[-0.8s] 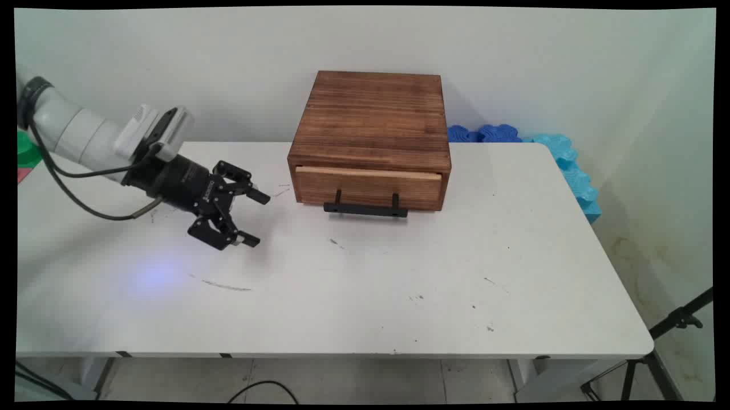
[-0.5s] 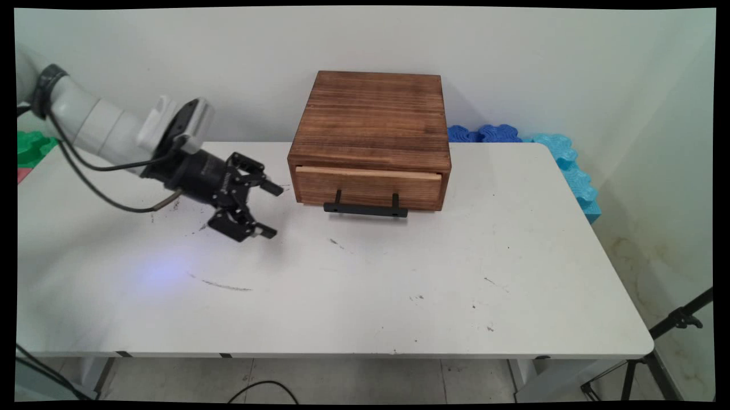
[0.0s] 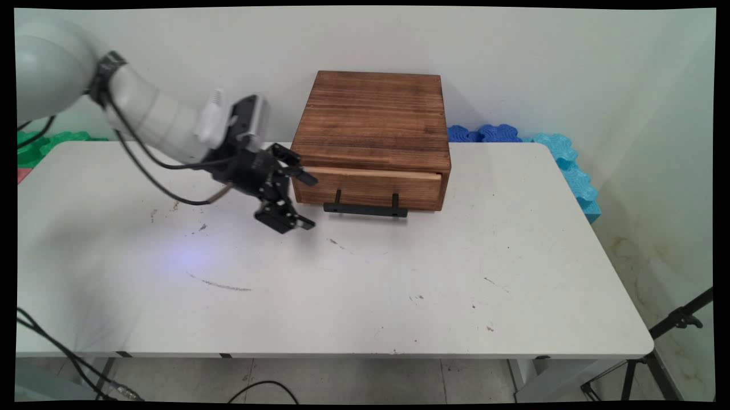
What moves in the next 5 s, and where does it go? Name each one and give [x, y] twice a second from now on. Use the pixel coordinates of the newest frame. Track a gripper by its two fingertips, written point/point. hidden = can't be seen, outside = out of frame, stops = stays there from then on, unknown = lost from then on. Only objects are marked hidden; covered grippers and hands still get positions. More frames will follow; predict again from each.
wooden drawer with black handle: [372, 148] [372, 148] [372, 148] [372, 148] [372, 148] [371, 156] [370, 170] [368, 188] [367, 206] [365, 222] [364, 232]
blue box: hidden hidden hidden hidden hidden hidden hidden [391, 174] [390, 188] [389, 201] [389, 210]
orange and black snack packet: hidden hidden hidden hidden hidden hidden [394, 182] [392, 199] [392, 216] [391, 233] [390, 243]
yellow snack packet: hidden hidden hidden hidden hidden hidden [334, 172] [331, 189] [328, 205] [326, 219] [324, 229]
robot gripper: [316, 182]/[314, 226] [346, 185]/[345, 228] [364, 192]/[364, 233] [372, 201]/[372, 242] [375, 206]/[375, 248] [375, 217]/[376, 261] [375, 235]/[375, 280] [373, 258]/[373, 307] [371, 282]/[370, 333] [367, 304]/[366, 359] [365, 319]/[363, 376]

